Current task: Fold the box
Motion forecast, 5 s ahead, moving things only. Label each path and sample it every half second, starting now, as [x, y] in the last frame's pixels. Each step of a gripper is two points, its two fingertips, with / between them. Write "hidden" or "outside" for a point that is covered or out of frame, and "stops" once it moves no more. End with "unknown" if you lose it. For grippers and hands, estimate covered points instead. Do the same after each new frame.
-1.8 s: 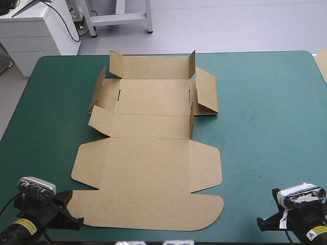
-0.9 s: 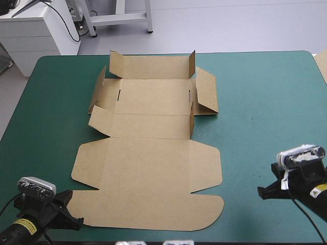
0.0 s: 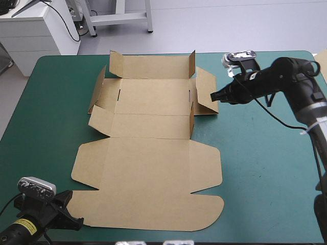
brown cardboard box: [152, 144] [152, 144] [152, 144] [156, 150] [159, 156] [156, 162] [145, 171] [142, 173] stops
right gripper: [213, 97]/[228, 102] [189, 104]/[199, 109] [187, 111]/[191, 113] [189, 115]/[193, 116] [188, 117]/[192, 117] [178, 114]/[181, 112] [166, 123]/[168, 120] [157, 130]/[157, 126] [154, 128]/[155, 124] [156, 131]/[157, 123] [160, 131]/[162, 120]

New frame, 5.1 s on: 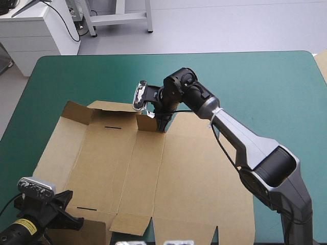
left gripper: [82, 224]/[72, 197] [82, 224]/[72, 197] [82, 224]/[71, 197] [80, 206]/[69, 183] [74, 186]/[62, 170] [60, 164]/[48, 160] [47, 142]/[35, 150] [43, 142]/[31, 154] [45, 149]/[39, 158] [49, 156]/[46, 165] [55, 161]/[59, 166]
right gripper: [161, 130]/[163, 118] [170, 117]/[178, 105] [236, 102]/[252, 92] [247, 141]/[262, 135] [252, 165]/[268, 162] [251, 170]/[266, 165] [250, 174]/[265, 169] [250, 175]/[265, 170] stops

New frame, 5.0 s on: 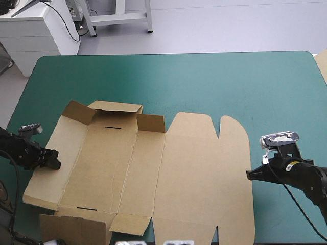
brown cardboard box: [143, 173] [144, 173] [145, 173] [147, 171] [155, 159] [166, 152] [186, 158] [183, 161] [194, 159] [198, 158] [196, 161]
left gripper: [55, 161]/[59, 166] [58, 165]/[61, 169] [61, 169]/[63, 172] [65, 166]/[67, 169] [75, 141]/[74, 141] [91, 118]/[88, 115] [131, 108]/[128, 104] [150, 92]/[148, 88] [169, 87]/[169, 83] [173, 91]/[173, 87] [178, 95]/[179, 90]
right gripper: [249, 176]/[264, 171] [249, 175]/[263, 170] [248, 174]/[263, 169] [248, 173]/[263, 168] [248, 173]/[263, 168] [248, 173]/[263, 168] [248, 173]/[263, 168] [247, 173]/[263, 168] [247, 172]/[263, 167] [247, 167]/[263, 163] [248, 160]/[263, 156]

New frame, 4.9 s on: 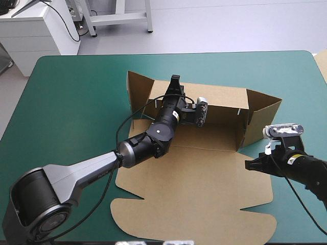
right gripper: [247, 165]/[263, 161] [249, 134]/[266, 133] [252, 103]/[269, 105] [252, 81]/[270, 86] [247, 94]/[264, 100] [244, 106]/[261, 110] [242, 128]/[258, 130] [242, 141]/[249, 134] [241, 149]/[241, 136] [236, 142]/[235, 129] [232, 134]/[234, 122]

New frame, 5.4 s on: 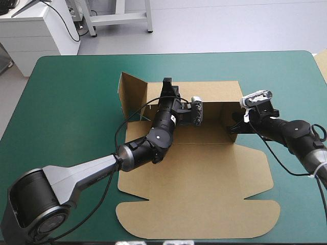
brown cardboard box: [192, 158] [195, 159] [202, 152] [200, 151] [197, 167] [194, 166] [192, 162] [190, 160] [189, 159] [189, 157] [193, 154]
left gripper: [174, 93]/[174, 89] [178, 94]/[179, 90] [190, 94]/[186, 90] [186, 88]/[169, 86] [132, 88]/[73, 61] [103, 96]/[56, 74] [81, 104]/[58, 94] [81, 106]/[58, 96] [81, 109]/[59, 98] [81, 111]/[60, 100] [82, 109]/[62, 100]
right gripper: [229, 130]/[234, 117] [228, 128]/[235, 115] [228, 111]/[236, 104] [227, 110]/[236, 103] [228, 116]/[236, 114] [224, 112]/[232, 112] [219, 106]/[225, 106] [220, 105]/[226, 105] [221, 104]/[226, 104] stops

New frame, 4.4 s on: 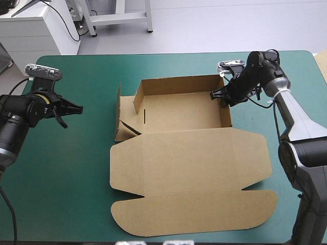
brown cardboard box: [188, 158] [192, 155] [196, 152] [195, 135] [192, 125] [184, 117] [176, 122] [171, 129] [168, 134] [167, 137] [166, 140]
left gripper: [81, 111]/[59, 100] [82, 109]/[62, 100] [83, 108]/[64, 100] [82, 94]/[74, 97] [101, 84]/[100, 79] [105, 83]/[104, 79] [107, 85]/[106, 81] [108, 87]/[107, 83] [112, 91]/[108, 86] [117, 95]/[110, 89] [121, 99]/[111, 94]
right gripper: [221, 104]/[227, 103] [222, 103]/[228, 102] [224, 102]/[229, 101] [235, 83]/[241, 83] [238, 76]/[245, 76] [231, 71]/[238, 71] [218, 73]/[225, 72] [207, 74]/[214, 74] [200, 77]/[207, 77] [195, 82]/[202, 81] [192, 86]/[199, 85]

